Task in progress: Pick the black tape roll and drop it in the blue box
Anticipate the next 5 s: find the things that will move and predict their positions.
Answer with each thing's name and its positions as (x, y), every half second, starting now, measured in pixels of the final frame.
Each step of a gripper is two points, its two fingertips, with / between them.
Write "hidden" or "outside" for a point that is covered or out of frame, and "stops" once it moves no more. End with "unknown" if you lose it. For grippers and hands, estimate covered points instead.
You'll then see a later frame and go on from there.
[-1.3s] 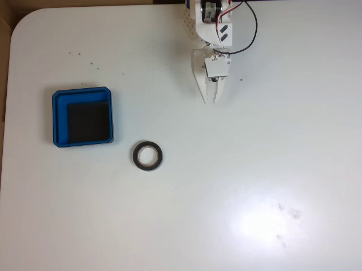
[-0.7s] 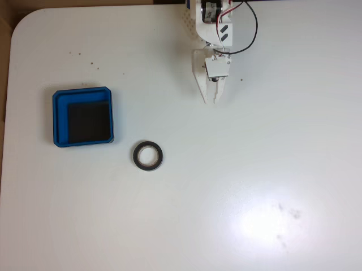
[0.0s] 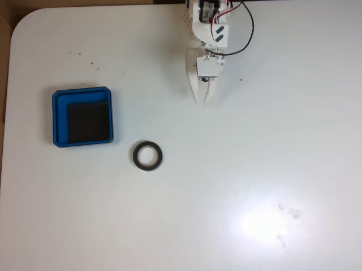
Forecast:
gripper: (199, 103)/(199, 103) (170, 97)/(170, 97) (168, 96)/(168, 96) (165, 101)/(166, 101) (157, 122)/(157, 122) (154, 136)/(154, 137) (156, 138)/(157, 139) (159, 142)/(159, 142) (158, 152)/(158, 152) (156, 159)/(156, 159) (154, 158)/(154, 159)

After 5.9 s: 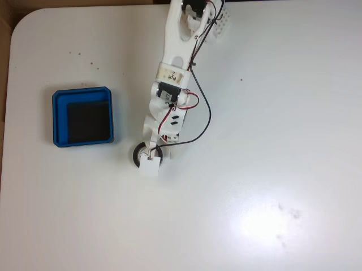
black tape roll: (148, 156) (148, 156) (148, 156) (147, 156) (147, 155) (146, 155) (145, 154) (145, 154) (141, 155) (127, 152) (106, 140)
gripper: (153, 157)/(163, 167) (153, 157)/(164, 166) (152, 160)/(163, 170) (154, 159)/(164, 168) (153, 159)/(164, 168) (153, 159)/(160, 164) (154, 158)/(155, 159) (154, 158)/(154, 159) (150, 162)/(150, 162) (139, 160)/(140, 161) (123, 150)/(124, 151)

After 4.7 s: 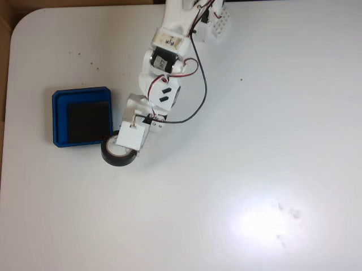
black tape roll: (119, 148) (98, 134) (79, 124) (66, 115) (72, 113) (77, 112) (81, 116) (83, 120) stops
gripper: (130, 156)/(131, 157) (109, 143)/(110, 144) (74, 127)/(75, 127) (72, 124)/(72, 125) (79, 121)/(80, 122) (81, 121)/(81, 122) (83, 122)/(83, 123) (82, 122)/(85, 129) (82, 122)/(85, 129) (75, 116)/(78, 123) (123, 109)/(129, 114)

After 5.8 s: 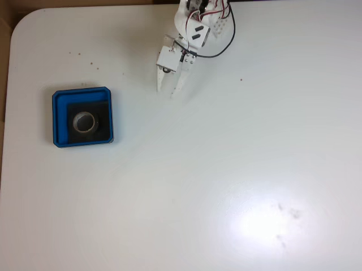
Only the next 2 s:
gripper: (157, 93)/(164, 97) (197, 105)/(206, 105) (203, 104)/(204, 104) stops

